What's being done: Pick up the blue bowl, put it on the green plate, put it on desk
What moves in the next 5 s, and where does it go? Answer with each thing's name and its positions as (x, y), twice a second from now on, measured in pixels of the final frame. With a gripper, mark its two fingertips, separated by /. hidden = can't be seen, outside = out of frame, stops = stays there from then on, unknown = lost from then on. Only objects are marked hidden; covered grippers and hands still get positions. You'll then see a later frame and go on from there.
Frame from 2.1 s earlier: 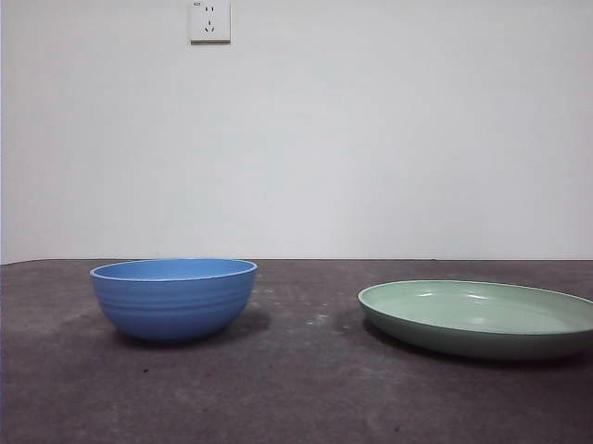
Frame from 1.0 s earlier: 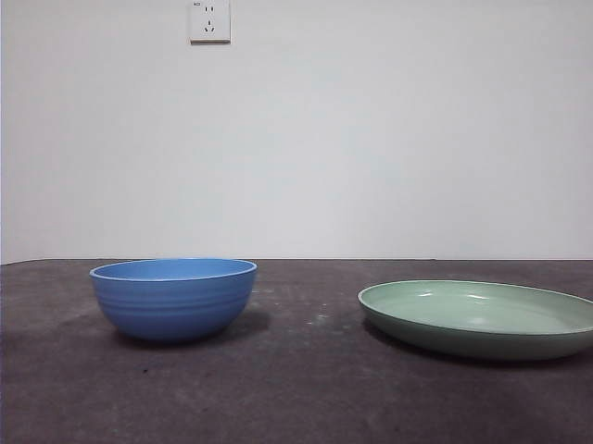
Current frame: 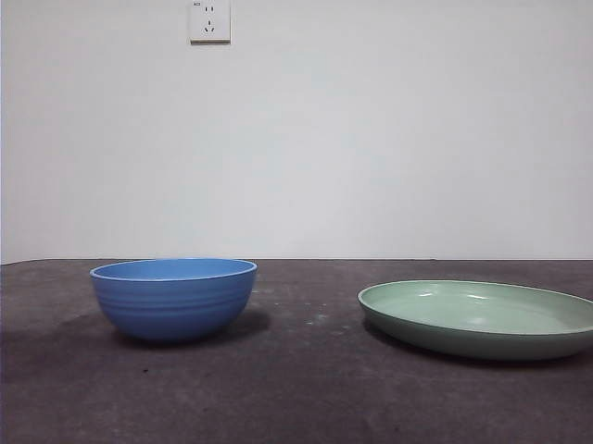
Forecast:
blue bowl: (173, 300) (173, 300) (173, 300) (173, 300) (173, 300) (173, 300) (173, 300) (174, 299) (230, 216) (327, 189) (420, 197)
left gripper: outside (15, 68)/(22, 63) (2, 85)/(45, 45) (49, 127)/(113, 89) (81, 214)/(146, 196) (95, 258)/(144, 250) (104, 279)/(131, 279) (108, 282)/(124, 282) (163, 200)/(175, 198) (258, 184)/(269, 179) (346, 196)/(356, 191)
right gripper: outside (589, 51)/(591, 55) (589, 51)/(591, 55) (589, 51)/(591, 55) (589, 51)/(591, 55) (588, 51)/(591, 55) (587, 50)/(591, 55) (587, 50)/(591, 55) (587, 50)/(591, 55) (587, 44)/(591, 48) (591, 36)/(591, 40)

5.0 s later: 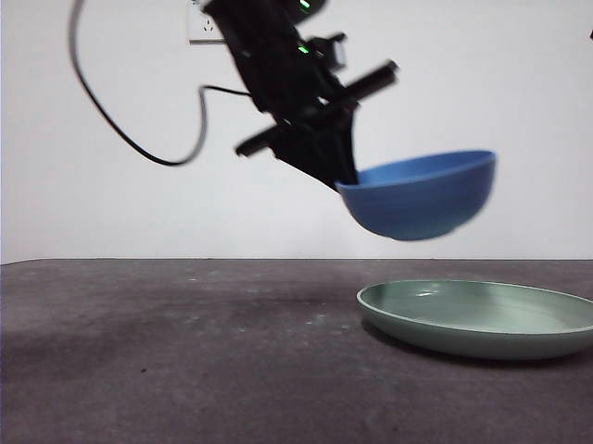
blue bowl: (418, 194) (453, 248) (470, 287) (474, 291) stops
left gripper: (344, 194)/(354, 189) (376, 243)/(386, 240) (385, 269)/(404, 266) (343, 175)/(380, 167) (233, 6)/(262, 0) (163, 50)/(189, 21) (152, 91)/(179, 37) (157, 87)/(183, 33) stops
right gripper: (591, 36)/(591, 40) outside outside outside outside outside outside outside outside (561, 298)/(591, 312) (566, 310)/(591, 322)

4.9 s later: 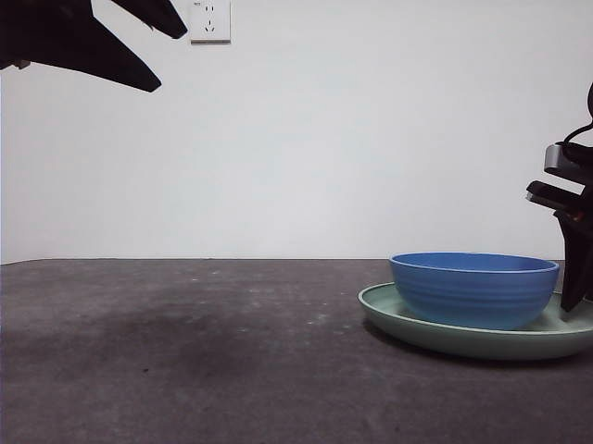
blue bowl: (475, 291) (470, 291) (428, 240) (356, 219) (296, 257) (289, 289) stops
green plate: (482, 320) (478, 319) (437, 268) (363, 246) (301, 286) (294, 316) stops
left gripper: (157, 87)/(183, 33) (157, 87)/(183, 33) (155, 88)/(182, 34) (155, 89)/(182, 34) (154, 89)/(181, 35) (149, 92)/(176, 38) (149, 92)/(176, 38) (149, 92)/(176, 38) (149, 92)/(176, 38) (156, 76)/(167, 57) (159, 71)/(165, 62)
right gripper: (565, 310)/(591, 323) (570, 312)/(589, 317) (528, 256)/(546, 258) (456, 235)/(472, 235) (399, 274)/(413, 275) (391, 305)/(406, 308) (405, 221)/(433, 240) (494, 85)/(521, 117) (518, 58)/(543, 92) (525, 69)/(537, 81) (527, 71)/(536, 80)

